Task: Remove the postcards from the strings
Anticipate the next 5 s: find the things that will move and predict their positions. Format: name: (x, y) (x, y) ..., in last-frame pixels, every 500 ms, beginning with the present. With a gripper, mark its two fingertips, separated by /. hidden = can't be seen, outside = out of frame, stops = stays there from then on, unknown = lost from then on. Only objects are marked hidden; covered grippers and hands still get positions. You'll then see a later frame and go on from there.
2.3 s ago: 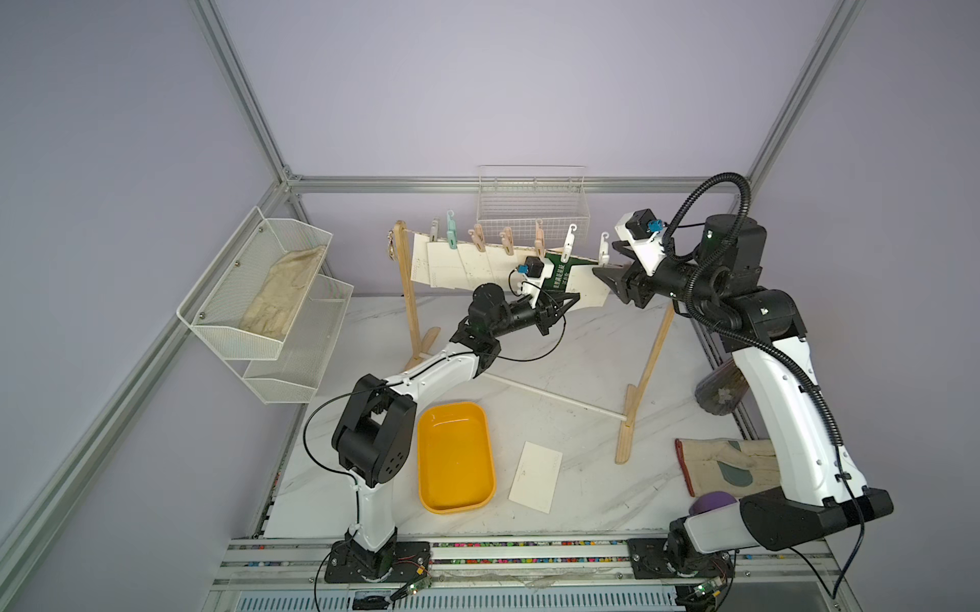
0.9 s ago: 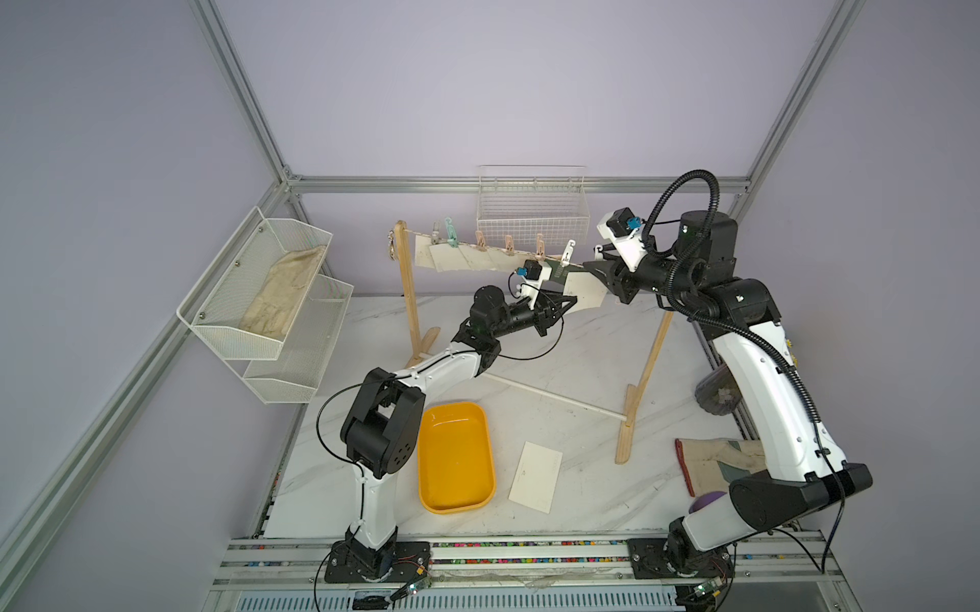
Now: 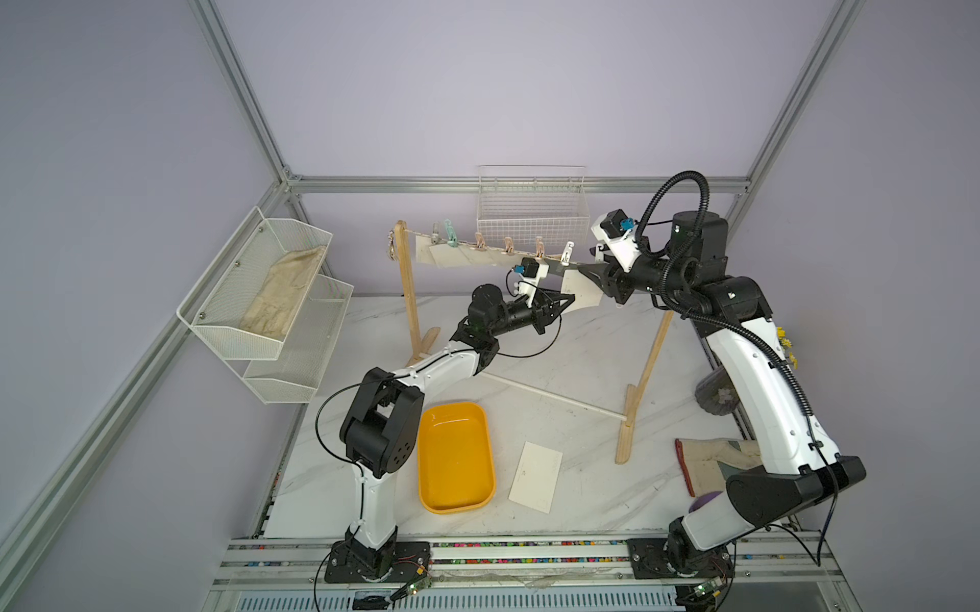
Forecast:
white postcard: (582, 291) (582, 291) (582, 288) (582, 291) (590, 312) (571, 441) stops
white clothespin: (596, 254) (596, 252) (594, 249) (608, 237) (634, 236) (657, 272) (642, 314) (519, 405) (463, 480) (455, 487) (455, 487)
green postcard: hidden hidden hidden (565, 274) (567, 292) stops
robot's left gripper: (572, 295)/(574, 297) (572, 295)/(574, 297) (572, 296)/(574, 298) (571, 301)/(573, 303) (578, 321)/(579, 324) (570, 350)/(572, 352) (506, 345)/(522, 361) (348, 337)/(395, 342) (362, 337)/(411, 345) (475, 337)/(510, 367) (506, 351)/(534, 388)
robot's right gripper: (578, 269)/(590, 252) (579, 263)/(587, 253) (579, 260)/(586, 250) (587, 244)/(596, 234) (608, 236)/(618, 225) (631, 269)/(642, 256) (621, 308)/(628, 295) (483, 427)/(485, 416) (447, 467)/(457, 441) (552, 391)/(573, 371) (599, 332)/(636, 324)

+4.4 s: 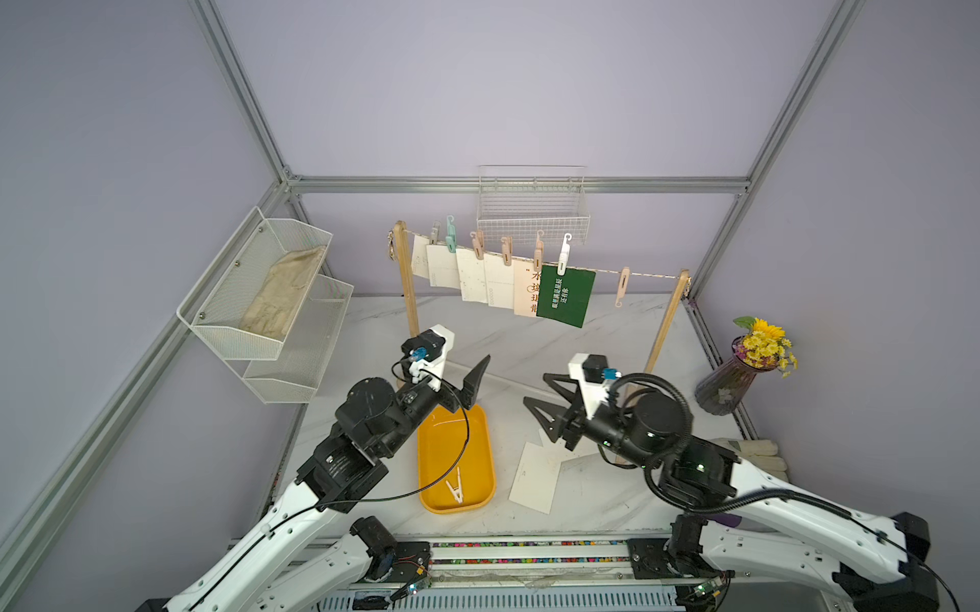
pink clothespin: (623, 286) (623, 286) (623, 286) (623, 286) (623, 286) (621, 286) (619, 287) (613, 285) (609, 286) (607, 286) (601, 280)
robot's left gripper: (450, 331)/(491, 358) (508, 352)/(535, 387) stops
robot's right gripper: (524, 400)/(543, 378) (593, 343)/(627, 334) (597, 293)/(639, 288) (596, 282)/(637, 277) (595, 285)/(622, 274) (603, 285)/(618, 277) (604, 286)/(614, 280) (596, 290)/(613, 278) (594, 289)/(604, 282) (595, 288)/(603, 282) (585, 288)/(600, 275)

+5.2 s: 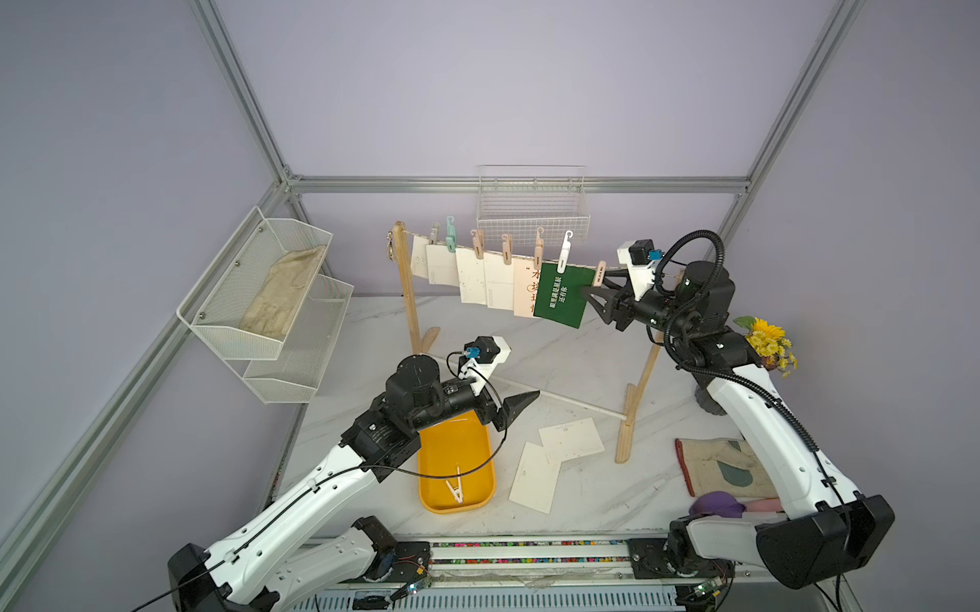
robot's right gripper: (581, 290)/(597, 275) (582, 289)/(592, 279) (583, 287)/(591, 280) (584, 286)/(590, 281) (591, 285)/(596, 280) (599, 288)/(606, 283) (602, 299)/(623, 285) (617, 324)/(636, 316) (620, 326)/(623, 325) (598, 323)/(606, 315) (597, 296)/(606, 287)

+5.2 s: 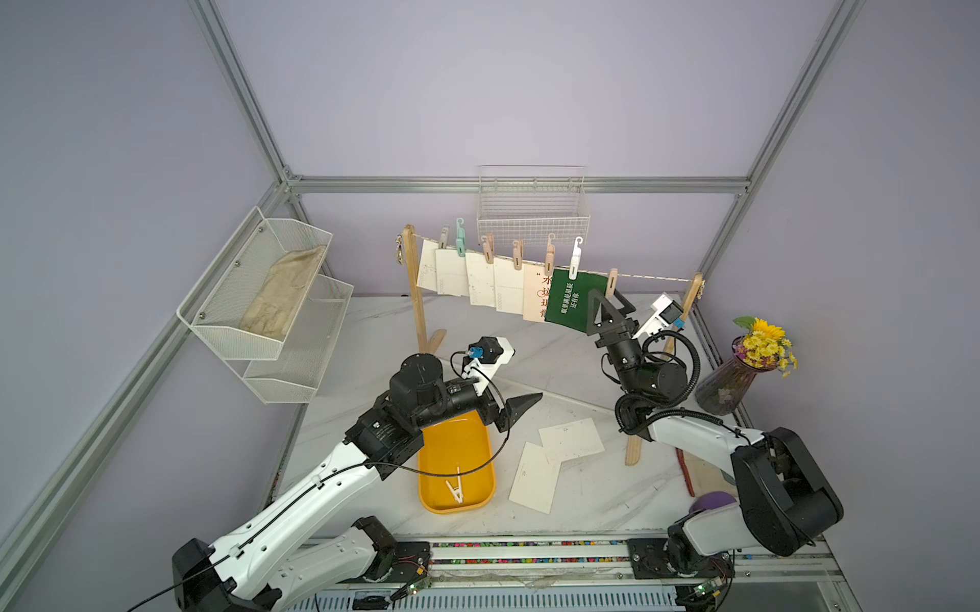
pink clothespin: (611, 286) (611, 286) (612, 286) (611, 285) (613, 285) (614, 285) (614, 286) (616, 300) (624, 325) (588, 369) (519, 421)
robot's left gripper: (514, 353)/(540, 395) (514, 353)/(540, 395) (514, 353)/(540, 395) (514, 353)/(540, 395) (514, 353)/(540, 395) (514, 353)/(540, 395) (514, 353)/(539, 395) (514, 353)/(540, 395) (504, 347)/(533, 389) (458, 332)/(499, 370) (338, 327)/(403, 339)
robot's right gripper: (593, 290)/(604, 284) (605, 278)/(616, 274) (603, 283)/(611, 278) (597, 281)/(603, 275) (603, 285)/(606, 281) (605, 285)/(608, 282) (606, 285)/(608, 282) (607, 299)/(609, 297) (619, 326)/(622, 322) (566, 375)/(568, 368) (475, 439)/(478, 430)

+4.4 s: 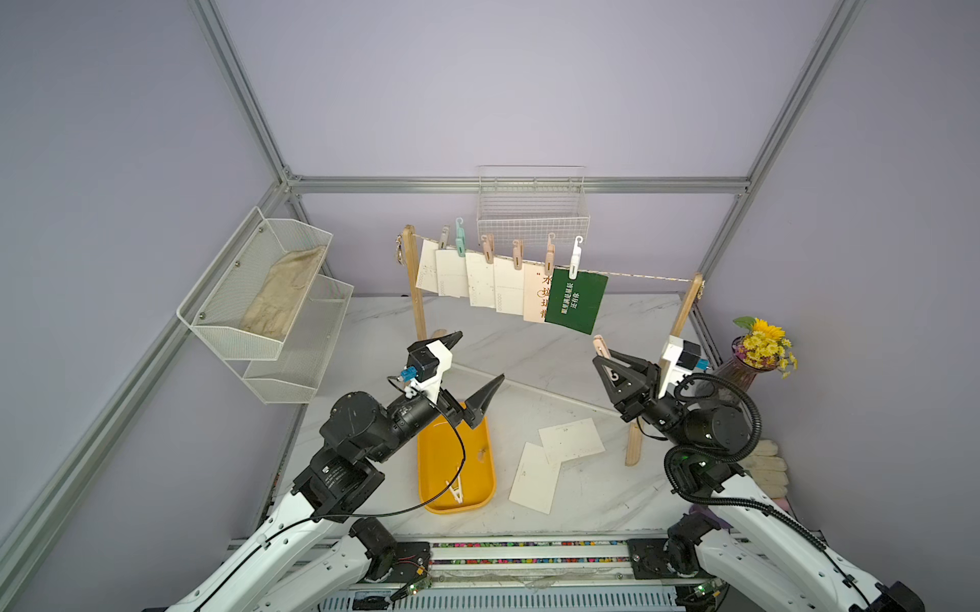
pink clothespin: (606, 355) (538, 407) (469, 459) (445, 471) stops
robot's left gripper: (464, 334)/(504, 375) (384, 323)/(442, 345) (328, 332)/(395, 340) (434, 332)/(481, 366) (518, 335)/(545, 379) (531, 307)/(555, 344) (546, 301)/(560, 328) (552, 304)/(563, 322) (550, 297)/(563, 316) (545, 292)/(561, 312) (554, 300)/(562, 311)
robot's right gripper: (595, 357)/(598, 351) (492, 426)/(494, 418) (455, 453)/(469, 422) (522, 375)/(551, 350) (577, 268)/(612, 255) (585, 253)/(611, 248) (575, 256)/(599, 250) (571, 262)/(593, 254) stops

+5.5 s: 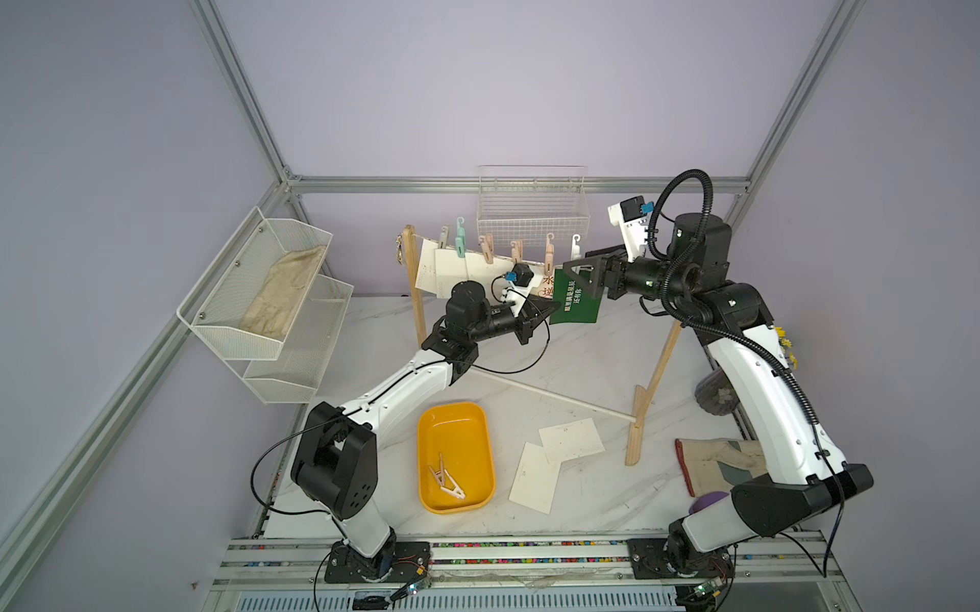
green postcard: (577, 297) (577, 296) (575, 297) (573, 297) (576, 297) (576, 295) (527, 317) (441, 331) (377, 326) (419, 339) (547, 403)
white clothespin: (574, 256) (574, 256) (575, 259) (577, 261) (579, 257) (590, 243) (591, 268) (564, 319) (497, 424) (475, 490) (475, 490)
robot's left gripper: (559, 303)/(560, 304) (559, 303)/(560, 304) (556, 303)/(557, 304) (555, 304)/(556, 304) (557, 302)/(558, 303) (559, 303)/(559, 304) (546, 323)/(547, 324) (430, 350)/(432, 351) (350, 351)/(352, 351) (414, 355)/(416, 356) (527, 415)/(527, 416)
robot's right gripper: (564, 266)/(586, 257) (561, 253)/(583, 244) (557, 257)/(569, 250) (557, 262)/(563, 257) (560, 255)/(566, 250) (571, 238)/(578, 232) (593, 238)/(601, 231) (541, 312)/(546, 304) (457, 454)/(463, 441) (495, 403)/(516, 384) (636, 364)/(661, 367)

